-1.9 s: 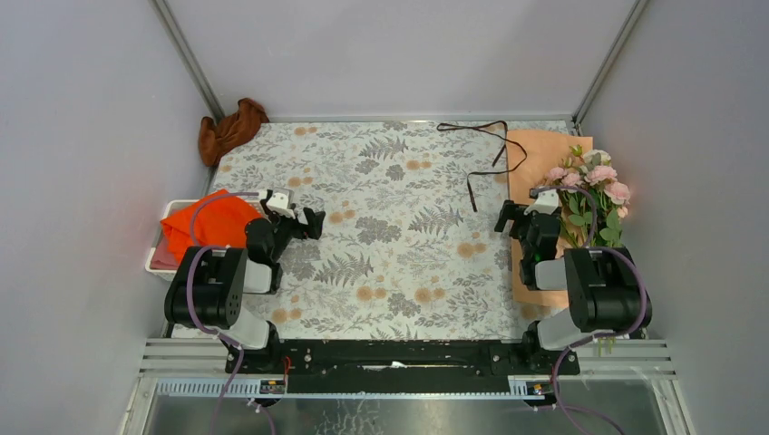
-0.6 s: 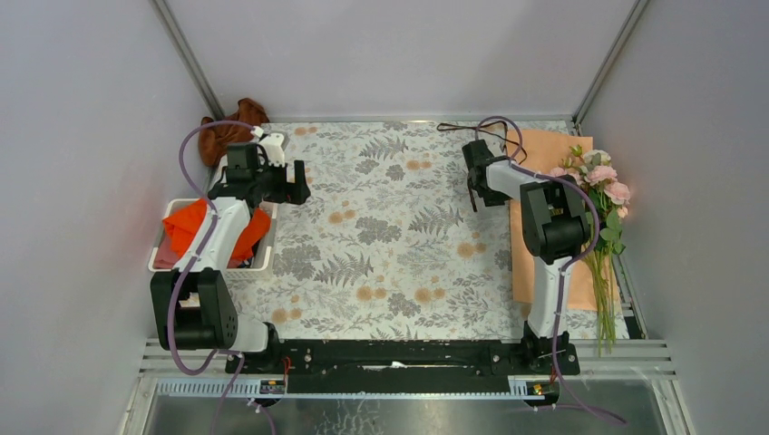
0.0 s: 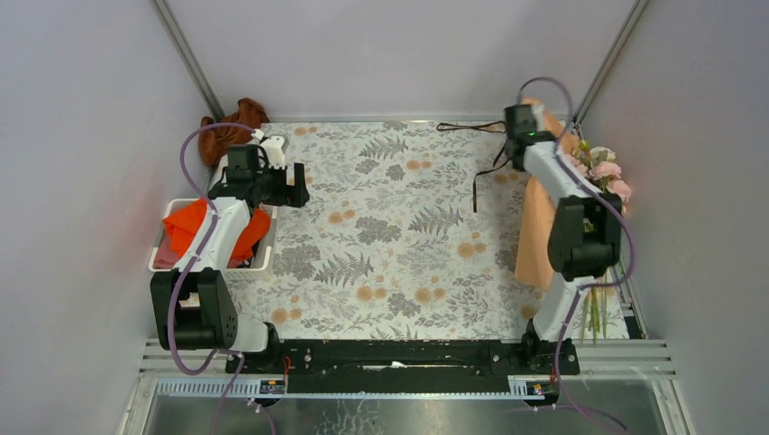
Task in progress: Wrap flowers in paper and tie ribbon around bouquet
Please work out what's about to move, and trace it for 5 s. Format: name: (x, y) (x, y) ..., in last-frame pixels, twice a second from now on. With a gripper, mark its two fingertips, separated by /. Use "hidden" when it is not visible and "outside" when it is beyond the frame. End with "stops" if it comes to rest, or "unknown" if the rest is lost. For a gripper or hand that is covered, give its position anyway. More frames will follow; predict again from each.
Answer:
orange and beige wrapping paper: (552, 199) (527, 156) (453, 178) (406, 214) (404, 220) (404, 220) (404, 220) (404, 220) (404, 211) (397, 200) (378, 192)
robot's left gripper: (279, 191)/(308, 195) (278, 189)/(308, 193) (276, 179)/(306, 185) (273, 189)/(303, 199) (344, 238)/(360, 263) (342, 247)/(358, 272) (343, 246)/(359, 270) (343, 245)/(359, 270) (357, 215)/(371, 244) (358, 212)/(373, 241) (341, 191)/(341, 191)
robot's right gripper: (538, 168)/(538, 168) (555, 105)/(555, 105) (394, 177)/(395, 177) (359, 195)/(384, 191) (444, 271)/(464, 274) (446, 288)/(458, 294) (445, 287)/(460, 294) (445, 287)/(450, 290) (416, 241)/(416, 241) (384, 195)/(384, 195) (377, 186)/(394, 189)

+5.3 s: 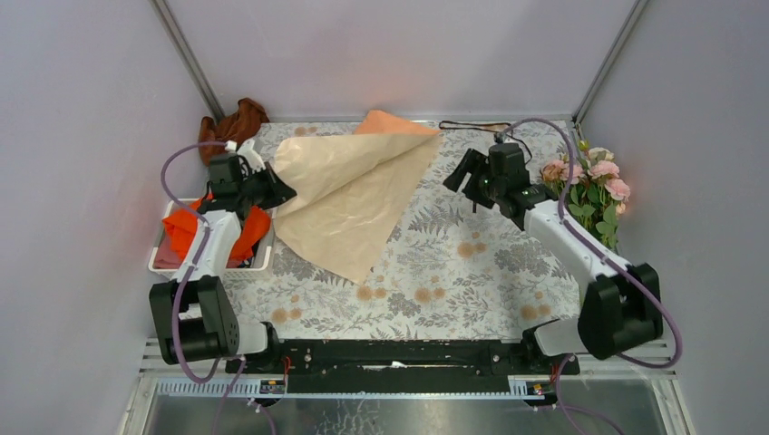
orange and beige wrapping paper: (350, 192) (344, 187) (340, 183) (339, 181) (343, 172) (358, 159) (367, 156) (390, 180) (414, 208) (409, 217) (406, 224)
dark brown ribbon: (494, 151) (494, 151) (494, 151) (494, 151) (494, 151) (494, 151) (494, 151) (498, 158) (504, 165) stops
robot's left gripper: (296, 190)/(296, 190) (288, 187)/(288, 187) (288, 189)/(288, 189) (288, 187)/(288, 187) (290, 168)/(290, 168) (312, 151)/(312, 151) (309, 151)/(309, 151) (308, 189)/(308, 189) (310, 209)/(310, 209) (315, 213)/(315, 213) (288, 204)/(311, 190)
robot's right gripper: (443, 183)/(465, 193) (407, 204)/(425, 217) (375, 199)/(391, 213) (366, 207)/(384, 216) (332, 278)/(348, 253) (312, 267)/(332, 239) (362, 247)/(370, 242) (399, 263)/(399, 263) (401, 292)/(403, 290) (389, 261)/(414, 248) (540, 204)/(566, 217)

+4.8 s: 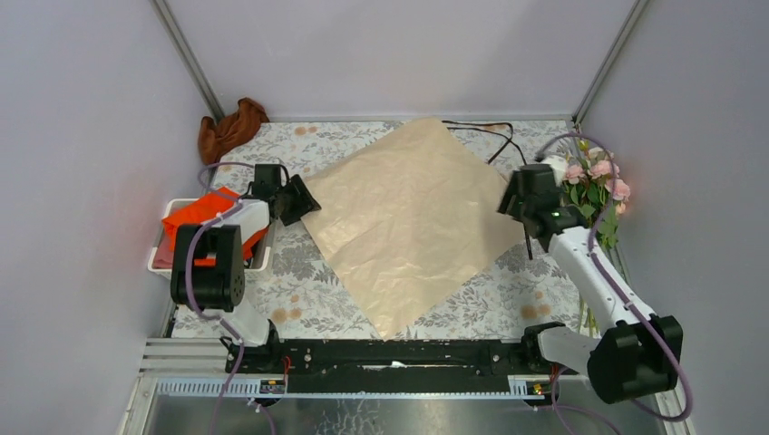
small rust-orange flower stem: (572, 226) (572, 225) (572, 224) (572, 224) (580, 151) (455, 137) (400, 182) (400, 196) stops
pink rose stem: (601, 234) (601, 234) (601, 234) (601, 234) (601, 234) (601, 234) (601, 234) (601, 234) (601, 234) (603, 226) (604, 187)
robot's left gripper: (302, 214)/(318, 205) (288, 173)/(316, 169) (293, 184)/(320, 185) (290, 185)/(319, 185) (291, 184)/(319, 185) (290, 185)/(318, 187) stops
robot's right gripper: (506, 203)/(532, 211) (553, 211)/(573, 218) (548, 205)/(560, 208) (572, 177)/(572, 177) (608, 107)/(608, 107) (437, 105)/(437, 105) (392, 152)/(399, 152) (477, 158)/(500, 157) (586, 223)/(609, 234) (595, 229)/(609, 236) (635, 202)/(636, 203)

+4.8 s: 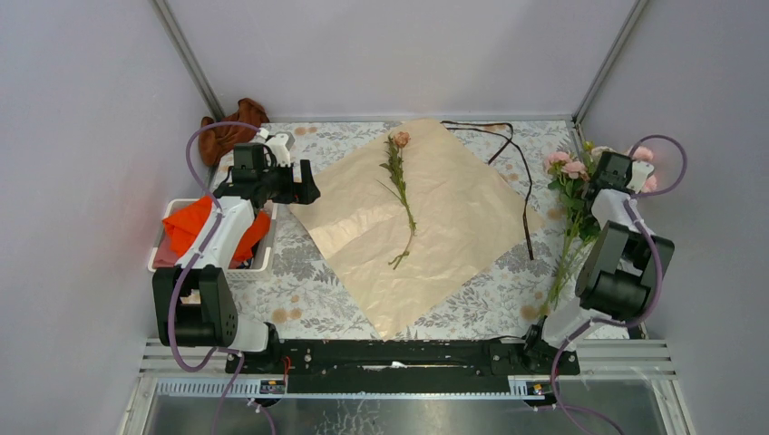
pink rose stem: (604, 213) (602, 135) (407, 154) (387, 186) stops
white rose stem: (584, 217) (584, 217) (584, 217) (584, 217) (584, 217) (584, 217) (566, 217) (492, 200) (418, 183) (400, 182) (400, 183)
pink rose stem: (565, 220) (560, 219) (560, 219) (560, 219) (560, 219) (560, 219) (551, 211) stops
robot's right gripper: (616, 221)/(617, 222) (602, 139)/(603, 139) (404, 146)/(405, 146) (388, 176)/(403, 177) (568, 174)/(587, 186) (582, 214)/(594, 222) (589, 221)/(589, 221) (591, 133)/(591, 133) (396, 171)/(396, 171) (411, 175)/(428, 173) (584, 205)/(610, 221)

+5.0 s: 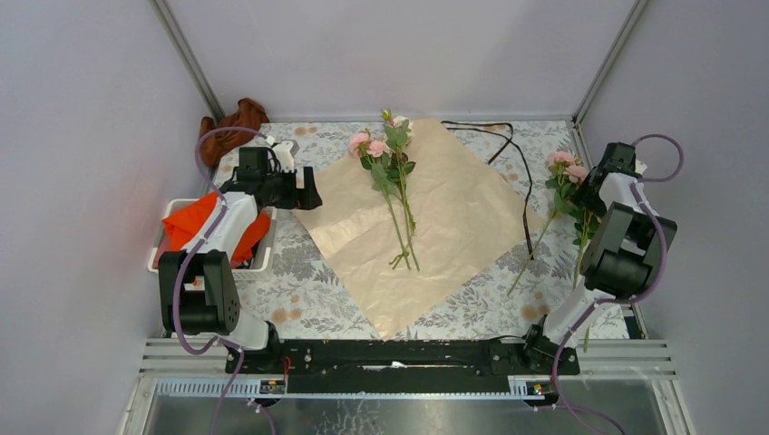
peach rose stem with bud: (588, 243) (574, 232) (618, 146) (471, 148) (401, 178) (393, 186) stops
peach rose stem: (602, 263) (602, 263) (603, 265) (603, 266) (603, 266) (603, 266) (600, 247) (593, 213) (587, 180) (537, 183) (485, 188)
robot's right gripper: (583, 207)/(609, 223) (579, 220)/(581, 222) (622, 147)/(624, 147) (471, 114)/(472, 114) (385, 160)/(395, 160) (551, 161)/(584, 173) (587, 232)/(616, 248) (603, 237)/(603, 237) (591, 170)/(591, 170) (415, 125)/(415, 125) (384, 145)/(404, 144)

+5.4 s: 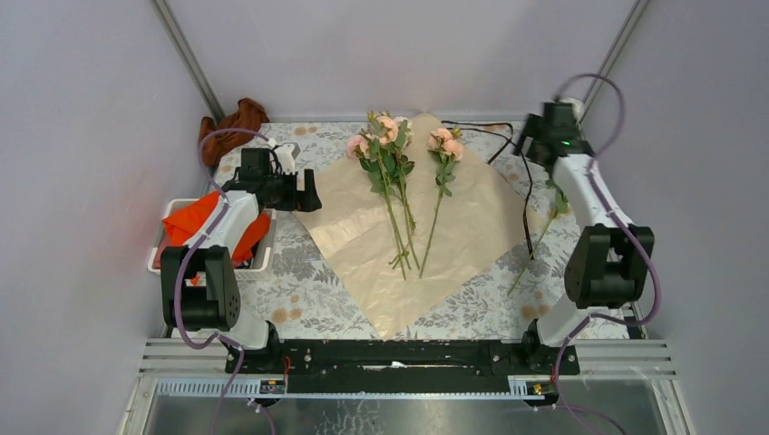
orange and beige wrapping paper: (408, 222) (408, 222) (408, 222) (408, 222) (408, 222) (408, 222) (408, 222) (408, 222) (409, 221) (410, 214) (410, 207)
pink rose stem: (550, 211) (560, 171) (569, 131) (471, 136) (408, 170) (416, 183) stops
robot's left gripper: (293, 202)/(320, 204) (294, 201)/(320, 203) (293, 201)/(320, 203) (292, 198)/(320, 201) (292, 199)/(319, 201) (292, 199)/(319, 205) (299, 221)/(317, 243) (308, 233)/(322, 257) (314, 238)/(327, 261) (333, 246)/(342, 272) (366, 258)/(363, 289)
robot's right gripper: (516, 150)/(545, 159) (535, 205)/(556, 214) (585, 190)/(585, 190) (446, 106)/(446, 106) (397, 169)/(408, 169) (406, 190)/(424, 172) (404, 311)/(391, 284) (413, 319)/(396, 293) (406, 314)/(396, 297) (406, 288)/(406, 288) (408, 280)/(408, 280)

